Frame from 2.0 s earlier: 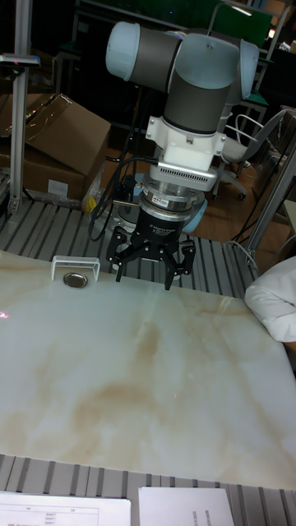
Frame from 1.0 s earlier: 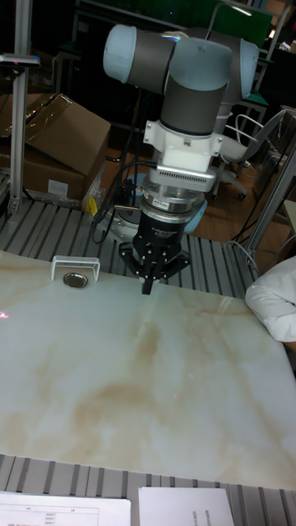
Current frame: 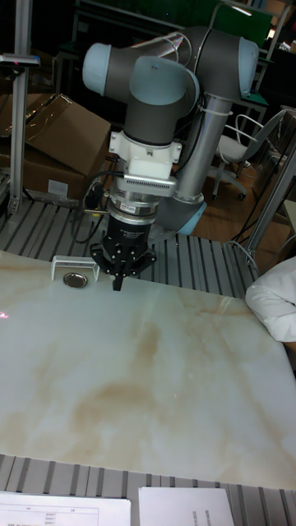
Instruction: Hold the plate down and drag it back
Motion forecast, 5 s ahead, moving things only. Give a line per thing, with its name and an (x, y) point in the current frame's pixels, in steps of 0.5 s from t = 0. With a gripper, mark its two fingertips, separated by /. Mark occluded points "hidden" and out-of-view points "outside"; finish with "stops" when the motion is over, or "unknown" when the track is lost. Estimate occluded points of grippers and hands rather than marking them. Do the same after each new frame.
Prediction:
black two-finger gripper: (115, 290)/(118, 290) (97, 287)/(114, 289) (89, 286)/(110, 289) (84, 286)/(106, 289) (81, 285)/(103, 289) (80, 284)/(101, 288) (80, 283)/(99, 287) (80, 281)/(99, 285) (82, 277)/(102, 282) (82, 277)/(102, 281) (81, 280)/(101, 284)

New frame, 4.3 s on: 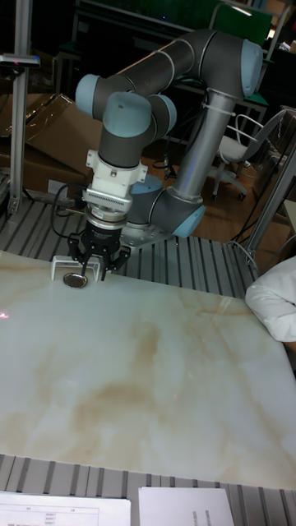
black two-finger gripper: (83, 276)/(103, 280) (81, 279)/(101, 283) (80, 281)/(100, 286) (79, 285)/(99, 289) (78, 288)/(98, 291) (77, 289)/(97, 292) (76, 287)/(96, 290) (75, 285)/(95, 288) (74, 284)/(93, 287) (73, 284)/(92, 287) (72, 283)/(91, 286)

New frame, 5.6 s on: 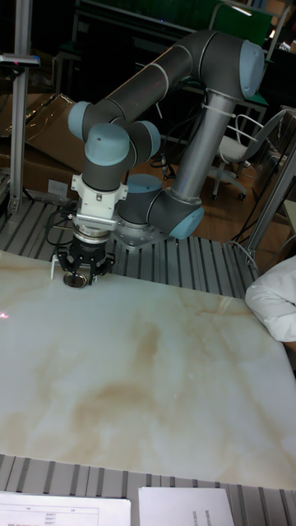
small metal plate: (75, 281) (76, 284) (77, 287) (80, 292) (87, 301) (93, 310) (101, 317) (110, 322) (117, 326) (117, 327) (122, 337)
black two-finger gripper: (72, 282)/(90, 285) (78, 286)/(91, 288) (85, 290)/(92, 291) (91, 295)/(95, 296) (98, 302)/(101, 303) (104, 310)/(108, 311) (112, 315)/(115, 316) (120, 319)/(123, 321) (126, 323)/(130, 324) (127, 323)/(131, 325) (132, 332)/(136, 334)

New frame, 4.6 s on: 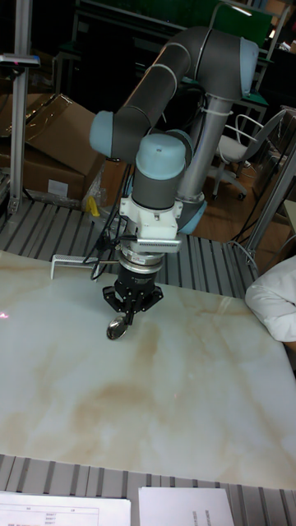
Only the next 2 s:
small metal plate: (117, 328) (123, 340) (130, 351) (144, 362) (158, 373)
black two-finger gripper: (127, 324)/(131, 325) (133, 335)/(137, 336) (140, 346)/(144, 347) (155, 358)/(159, 360) (169, 370)/(174, 372)

